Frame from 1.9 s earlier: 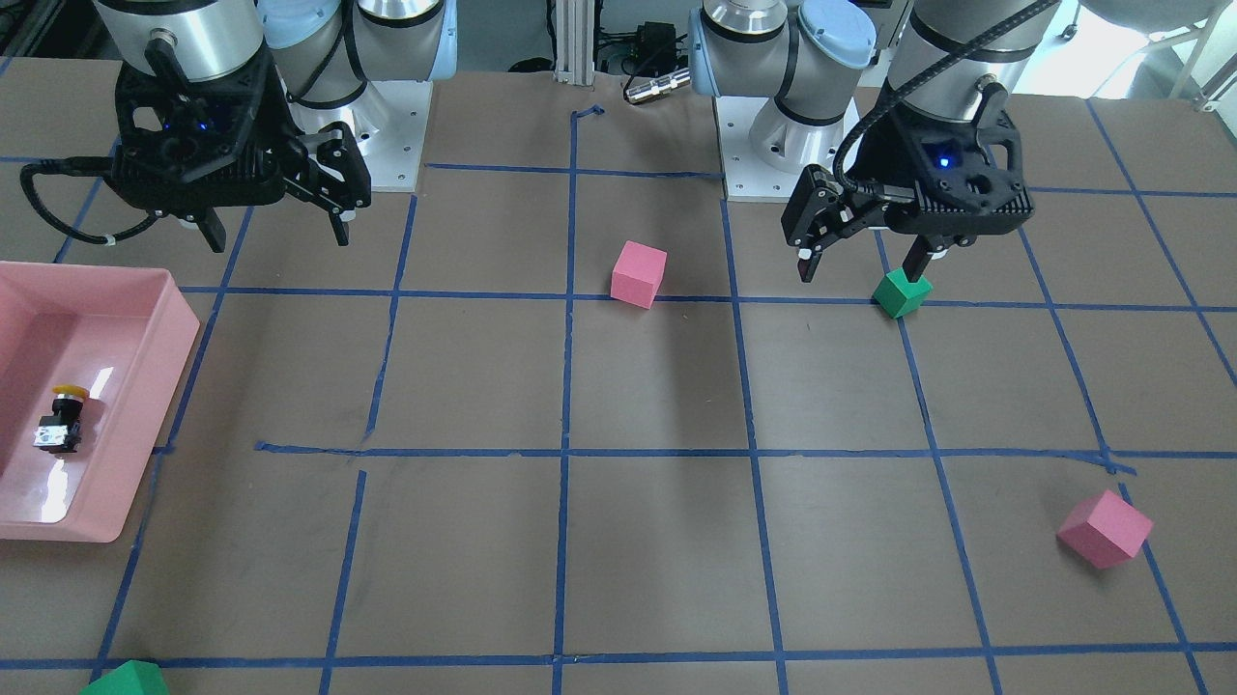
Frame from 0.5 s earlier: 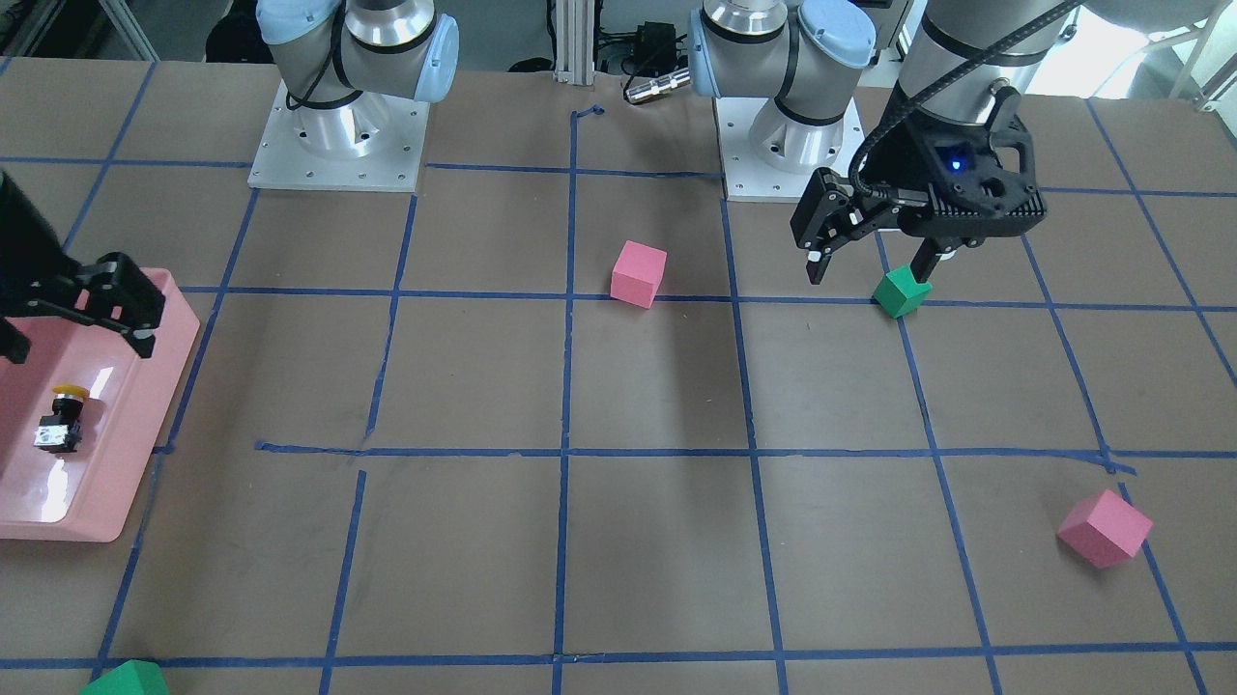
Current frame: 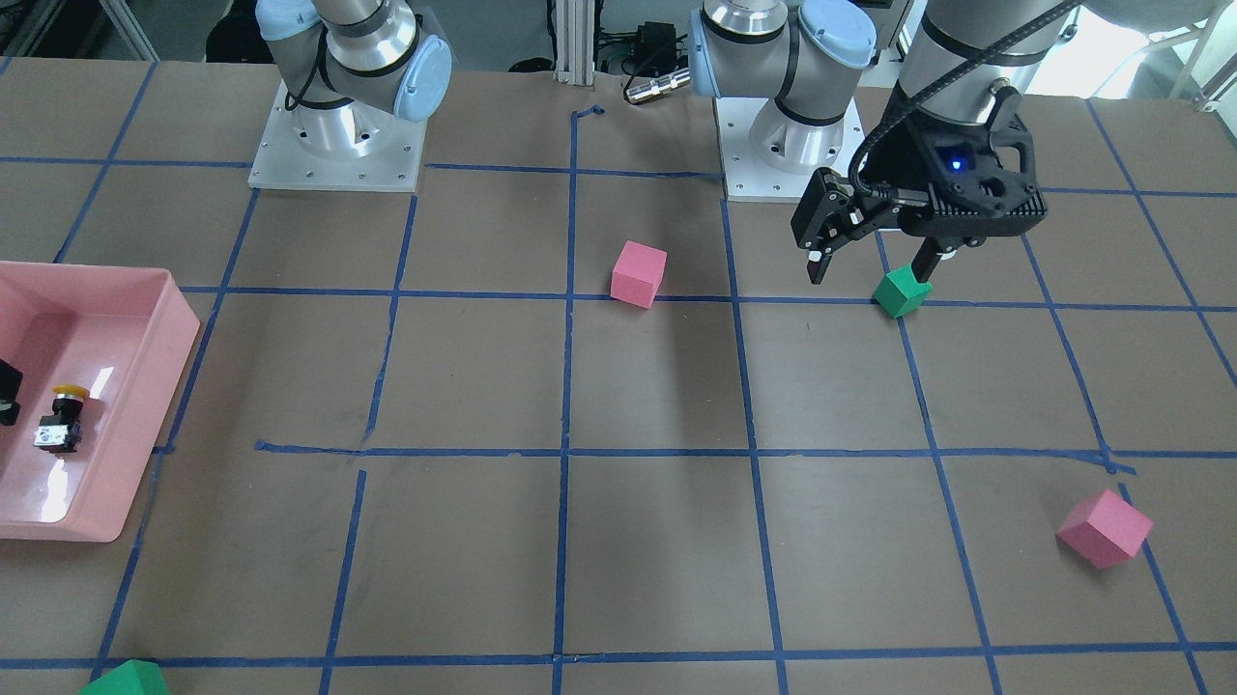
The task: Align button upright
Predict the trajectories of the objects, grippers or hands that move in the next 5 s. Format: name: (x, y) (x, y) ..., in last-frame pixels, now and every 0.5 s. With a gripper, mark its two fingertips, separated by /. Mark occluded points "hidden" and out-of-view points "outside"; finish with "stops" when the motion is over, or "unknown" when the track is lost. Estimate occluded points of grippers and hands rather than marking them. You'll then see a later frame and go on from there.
robot's right gripper: (10, 417)/outside (38, 418)/outside (56, 422)/outside (69, 418)/outside (75, 423)/outside (74, 437)/outside (79, 437)/outside (82, 435)/(3, 438) (89, 428)/(11, 431) (97, 424)/(22, 427) (82, 427)/(46, 429)

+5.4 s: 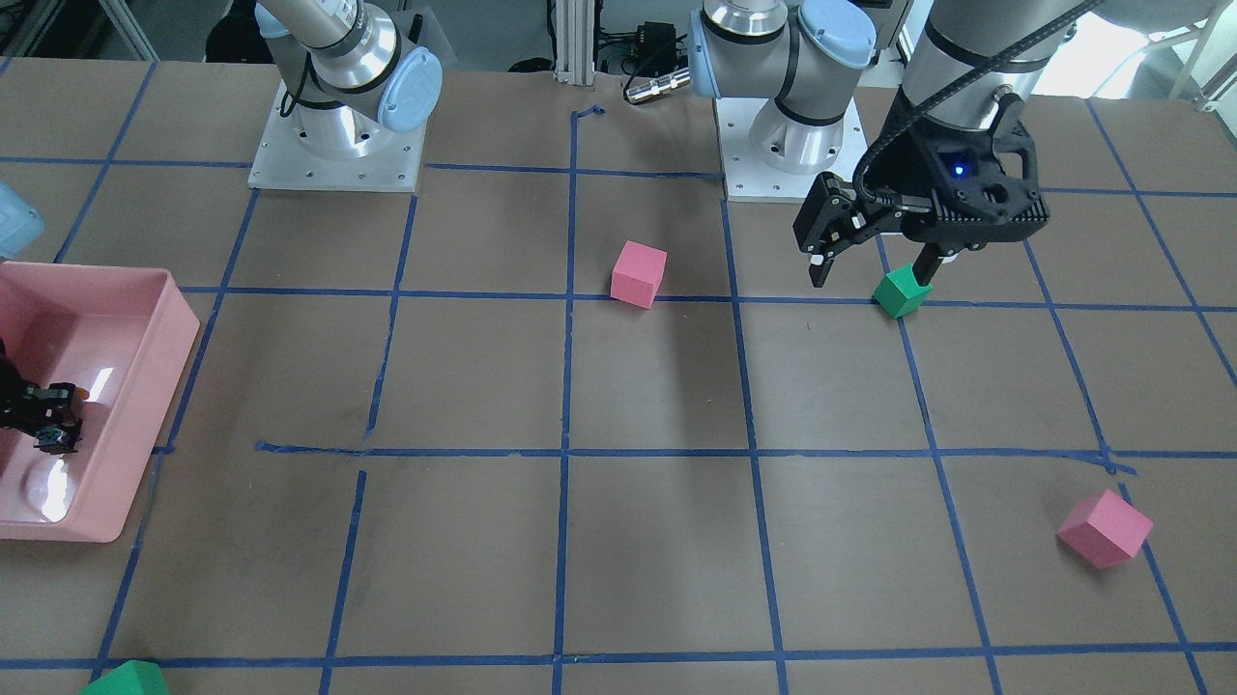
black push button with yellow cap: (62, 419) (36, 410) (10, 401) (134, 411) (288, 424) hidden hidden hidden hidden hidden hidden
robot's right gripper: (75, 429)/(41, 430) (47, 428)/(12, 429) (10, 416)/outside (97, 406)/(53, 409) (309, 423)/(269, 423) (493, 444)/(458, 442) (587, 450)/(556, 450) (595, 457)/(565, 458) stops

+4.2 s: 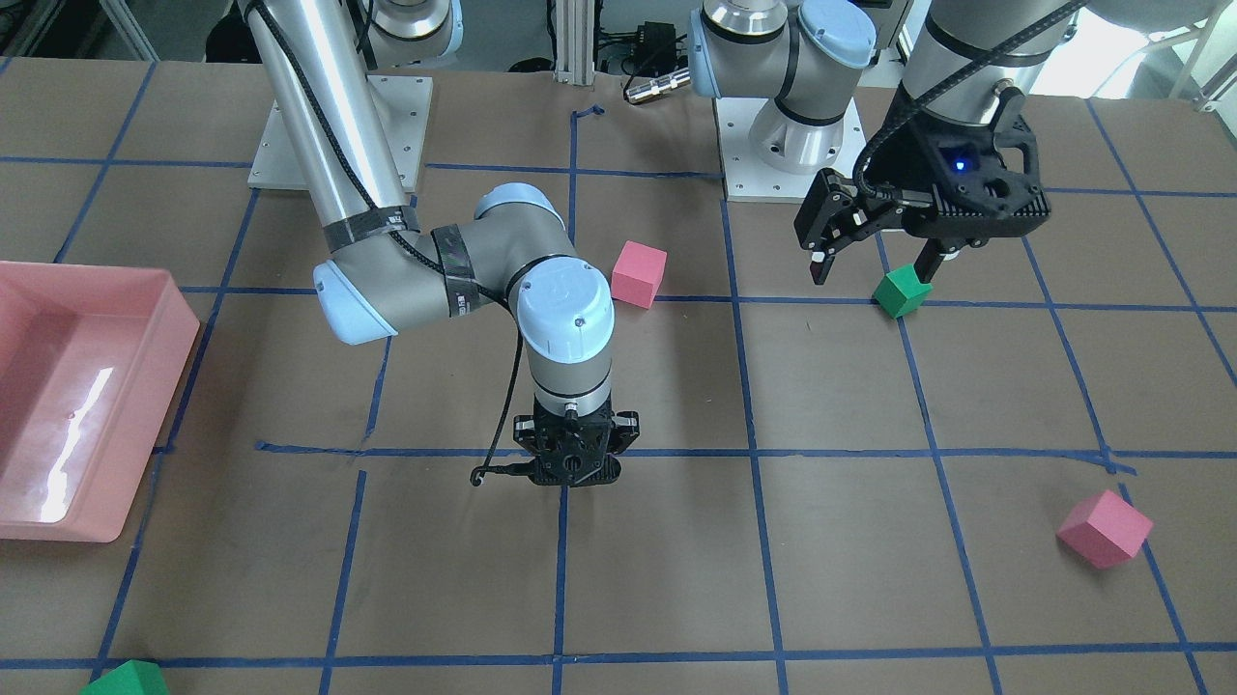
robot's right gripper: (595, 457)/(565, 458) (594, 457)/(564, 458) (593, 456)/(563, 457) (592, 449)/(560, 450) (603, 442)/(550, 444) (573, 409)/(494, 413) (386, 302)/(285, 309) (315, 256)/(205, 266) (320, 261)/(211, 271) (323, 258)/(214, 268) (347, 257)/(238, 268)

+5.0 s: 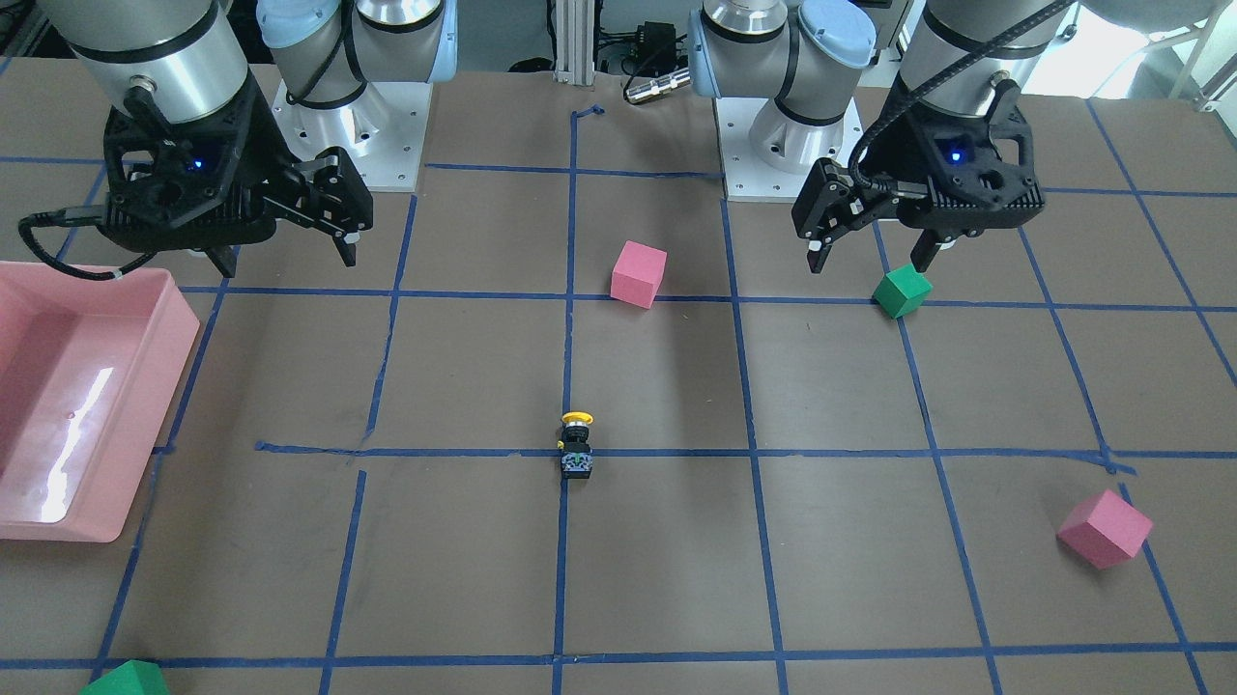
robot's left gripper: (915, 259)/(817, 264) (914, 257)/(817, 262) (912, 262)/(816, 267) (915, 260)/(818, 266) (918, 259)/(820, 264) (929, 272)/(830, 279) (907, 315)/(809, 320) (795, 371)/(705, 377) (696, 404)/(617, 410) (643, 416)/(571, 422) (619, 420)/(552, 424)

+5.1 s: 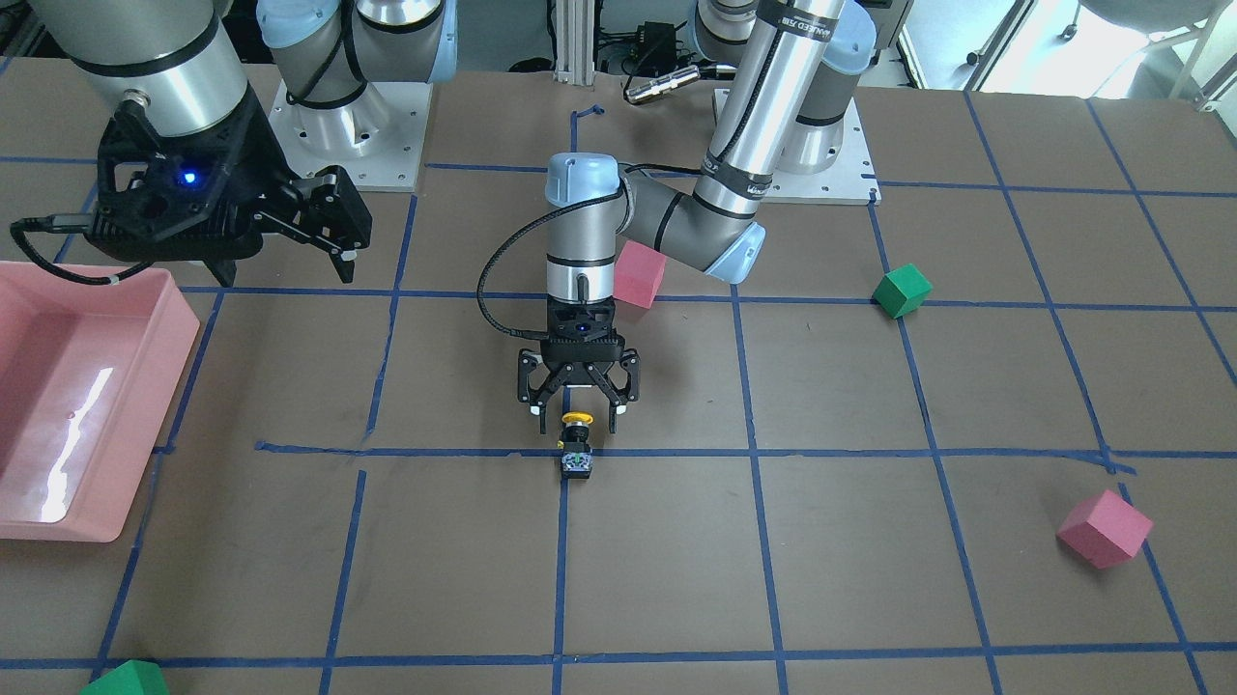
black push button with yellow cap: (576, 446) (576, 445) (576, 445) (581, 450) (598, 470) (611, 487) (599, 476) (587, 465) (576, 456) (577, 462) (577, 467)
robot's left gripper: (616, 421)/(551, 424) (614, 418)/(557, 419) (609, 426)/(559, 428) (594, 436)/(568, 436) (609, 471)/(580, 472) (621, 466)/(594, 476) (591, 446)/(575, 468) (577, 437)/(569, 463) (572, 433)/(563, 458) (583, 430)/(569, 470) (614, 425)/(583, 488)

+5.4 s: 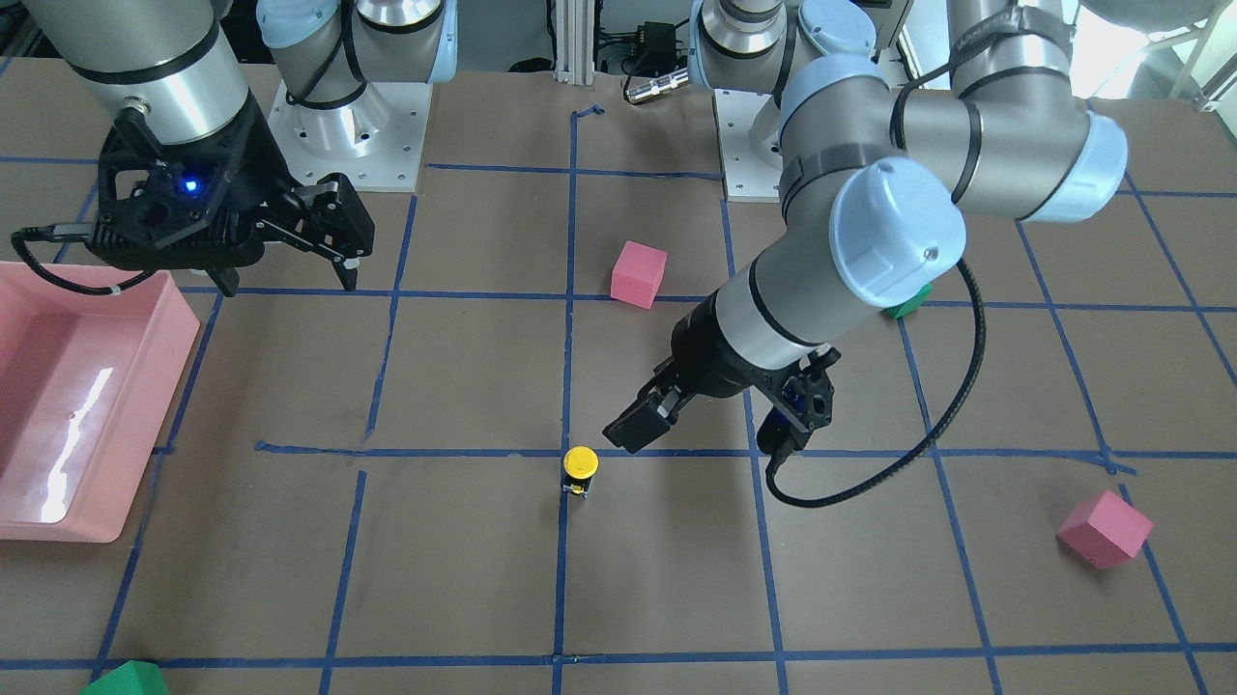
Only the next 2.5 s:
robot's left gripper: (660, 376)/(615, 438) (718, 307)/(647, 343) (840, 317)/(745, 325) (876, 319)/(775, 315) (889, 312)/(785, 308) (890, 298)/(786, 294)

